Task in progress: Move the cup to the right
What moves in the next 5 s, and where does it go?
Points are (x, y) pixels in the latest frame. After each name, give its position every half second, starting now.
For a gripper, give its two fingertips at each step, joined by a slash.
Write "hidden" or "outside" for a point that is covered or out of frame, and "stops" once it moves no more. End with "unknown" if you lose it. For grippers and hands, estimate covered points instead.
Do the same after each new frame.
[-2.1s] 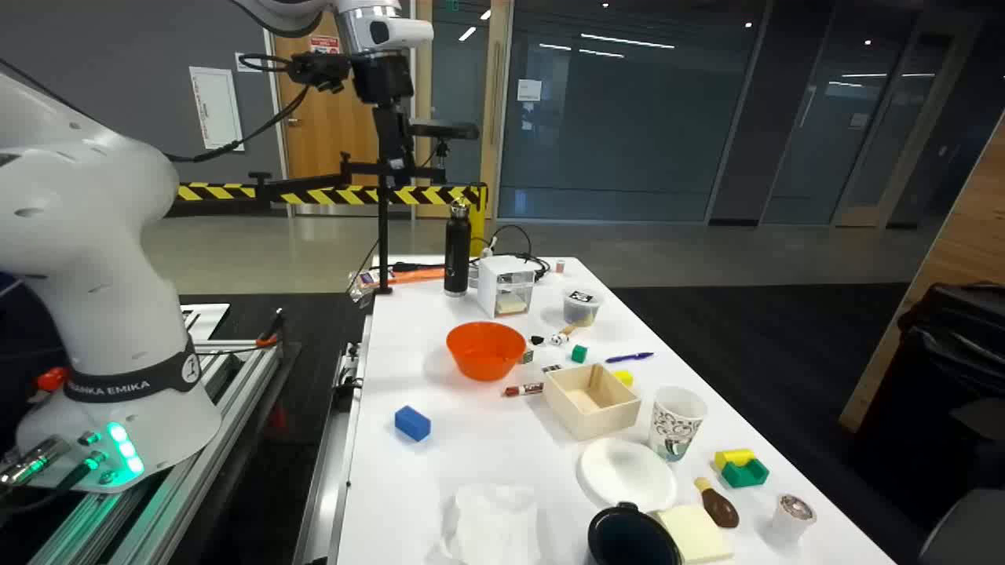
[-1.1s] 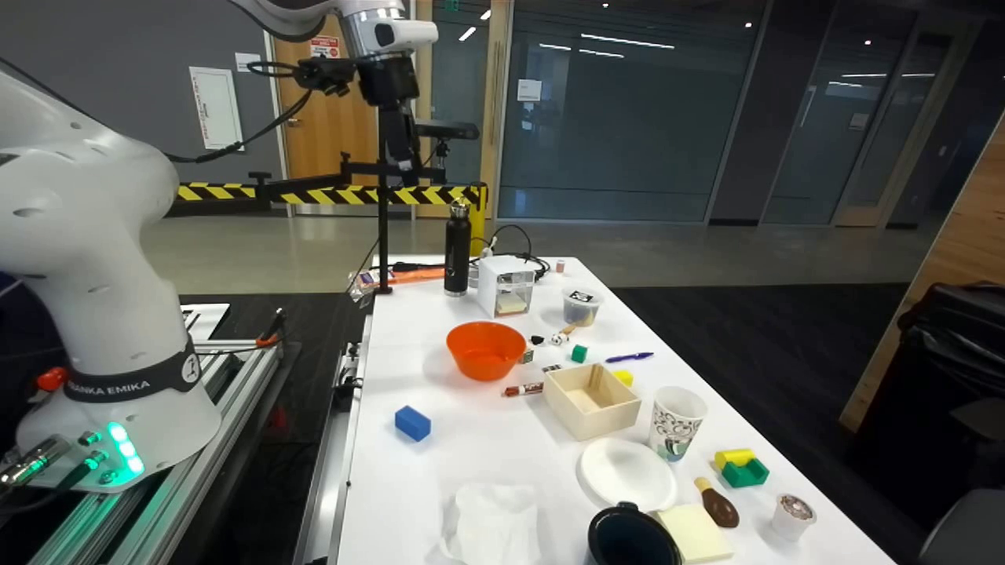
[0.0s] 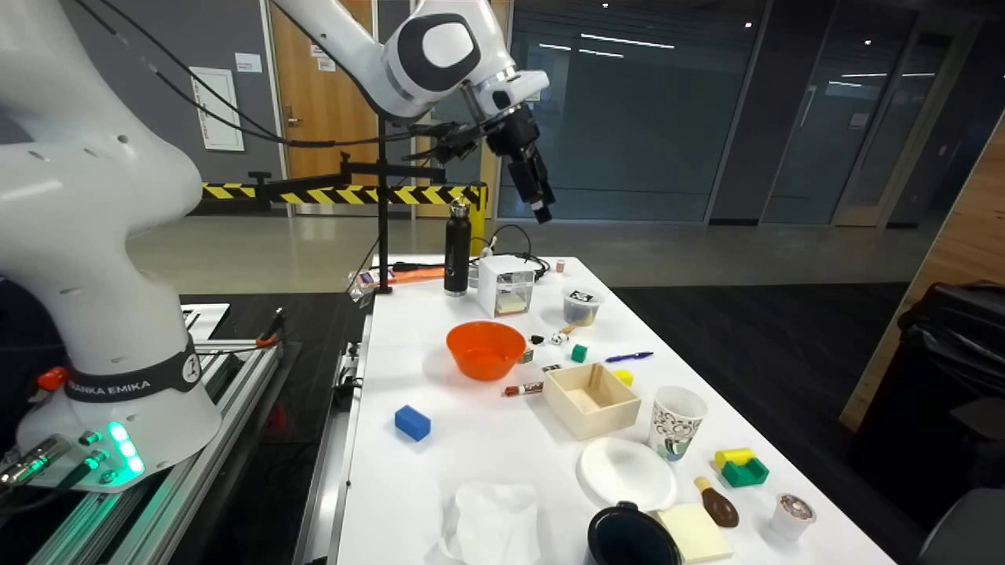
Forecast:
gripper: (548, 220)/(552, 204) (562, 215)/(565, 200) (587, 227)/(583, 216) (618, 252)/(613, 249) (606, 278)/(604, 271) (636, 285)/(637, 271) (646, 290)/(647, 277) (628, 315)/(619, 295) (655, 338)/(644, 316) (685, 364)/(674, 337) (696, 383)/(685, 354)

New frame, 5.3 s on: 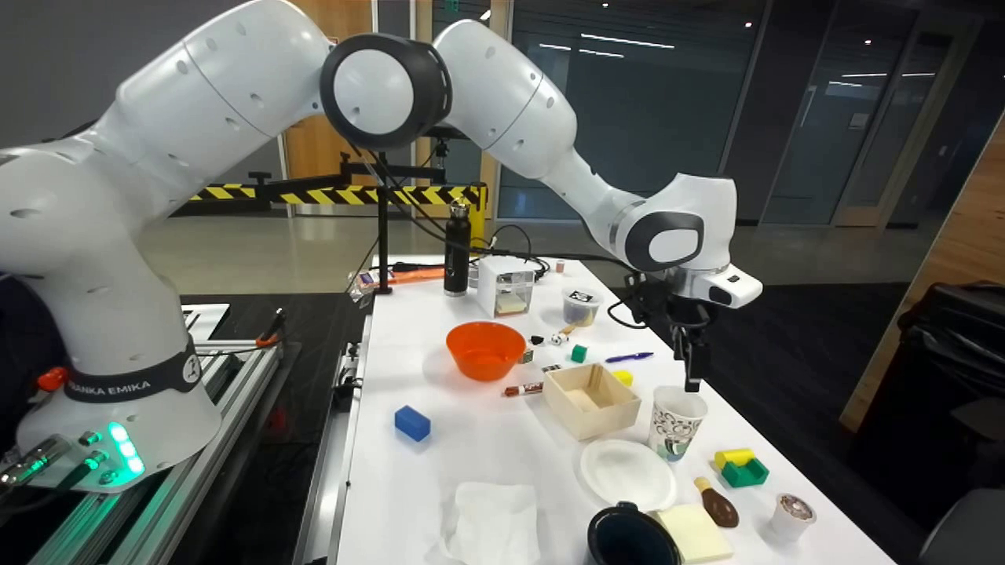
patterned paper cup: (675, 424) (675, 424) (675, 424) (676, 423) (677, 422) (680, 397) (681, 381) (641, 388) (576, 412) (541, 433) (538, 441)
gripper: (693, 391)/(682, 361) (685, 394)/(680, 379) (684, 395)/(678, 378) (681, 396)/(679, 390) (682, 395)/(681, 394) (685, 368)/(684, 367) (687, 347)/(686, 346) (645, 356)/(644, 355) (576, 378)/(576, 377) (547, 401)/(547, 400) (541, 407)/(540, 406)

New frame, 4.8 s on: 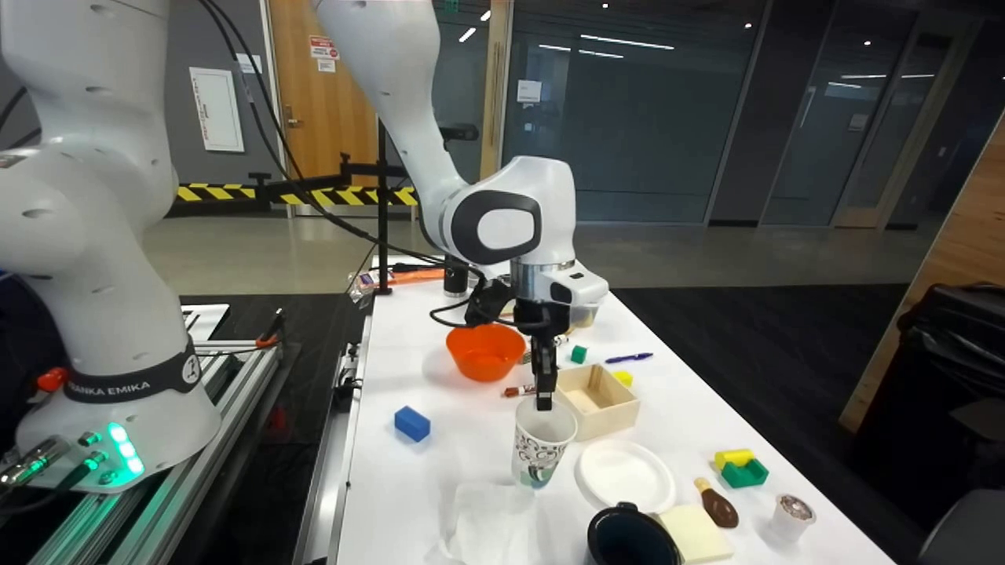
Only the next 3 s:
gripper: (546, 408)/(546, 407) (534, 407)/(533, 406) (526, 411)/(525, 409) (526, 418)/(515, 402) (525, 397)/(510, 368) (535, 320)/(528, 298) (545, 281)/(550, 264)

